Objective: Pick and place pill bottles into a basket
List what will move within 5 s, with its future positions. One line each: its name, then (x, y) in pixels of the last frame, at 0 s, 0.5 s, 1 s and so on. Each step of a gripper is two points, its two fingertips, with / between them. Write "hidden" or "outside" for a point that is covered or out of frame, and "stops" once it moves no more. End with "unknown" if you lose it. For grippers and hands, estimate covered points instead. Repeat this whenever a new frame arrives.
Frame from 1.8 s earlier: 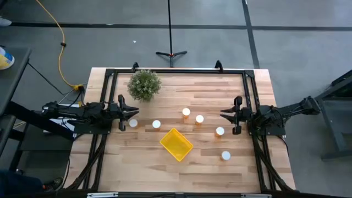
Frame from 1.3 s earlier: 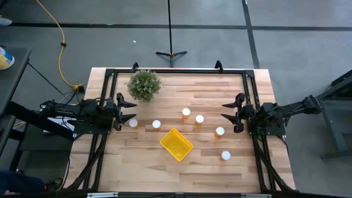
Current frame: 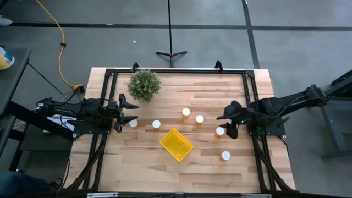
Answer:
orange pill bottle with white cap: (219, 132) (219, 132) (219, 132) (219, 132) (219, 132) (219, 132) (219, 132) (219, 132) (219, 132) (213, 135) (202, 136)
robot's right gripper: (220, 126)/(221, 119) (217, 128)/(219, 121) (215, 130)/(220, 122) (216, 131)/(220, 124) (219, 135)/(220, 125) (217, 137)/(218, 127) (219, 137)/(219, 127) (219, 137)/(219, 128) (219, 136)/(219, 129) (212, 138)/(212, 130) (200, 140)/(198, 132)

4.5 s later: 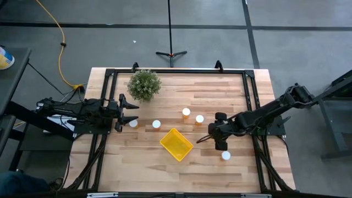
orange pill bottle with white cap: (213, 135) (202, 136) (190, 138) hidden hidden hidden hidden hidden hidden hidden hidden
robot's right gripper: (212, 138)/(212, 130) (200, 140)/(198, 132) (192, 142)/(190, 134) (187, 142)/(184, 134) (186, 144)/(182, 137) (186, 145)/(183, 138) stops

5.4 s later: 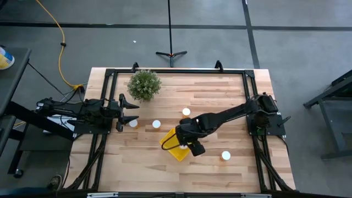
robot's right gripper: (188, 145)/(185, 137) (198, 143)/(197, 134) (209, 148)/(208, 139) (219, 149)/(222, 139) (222, 160)/(224, 147) (225, 161)/(226, 148) (224, 160)/(225, 148) (223, 162)/(225, 150) (224, 162)/(225, 150) stops

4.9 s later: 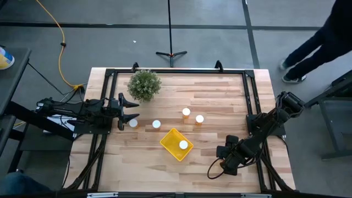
orange pill bottle with white cap: (225, 156) (222, 156) (213, 152) (200, 147) (188, 141) (182, 134) (179, 131) (176, 132) (175, 133) stops
robot's right gripper: (225, 161)/(226, 152) (225, 161)/(226, 153) (218, 162)/(218, 154) (203, 156)/(202, 147) (192, 144)/(190, 135) (185, 137)/(182, 129) (179, 133)/(176, 125) (177, 135)/(173, 128) stops

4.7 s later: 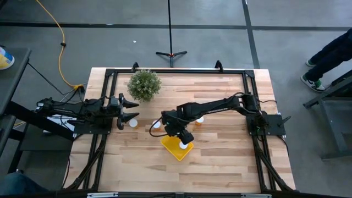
robot's right gripper: (177, 137)/(174, 130) (178, 136)/(173, 128) (177, 135)/(173, 127) (189, 132)/(187, 124) (196, 128)/(194, 119) (200, 122)/(200, 113) (199, 124)/(200, 113) (198, 124)/(199, 114) stops

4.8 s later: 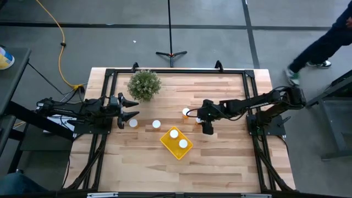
orange pill bottle with white cap: (199, 120) (193, 126) (187, 131) (181, 135) (173, 136) (169, 139) stops
robot's right gripper: (198, 123)/(198, 116) (198, 124)/(198, 117) (190, 131)/(188, 123) (179, 142)/(176, 135) (174, 144)/(170, 137) (171, 143)/(168, 136) (171, 143)/(167, 136) (170, 143)/(166, 136) (169, 140)/(165, 132) (182, 125)/(180, 116) (184, 117)/(185, 106)

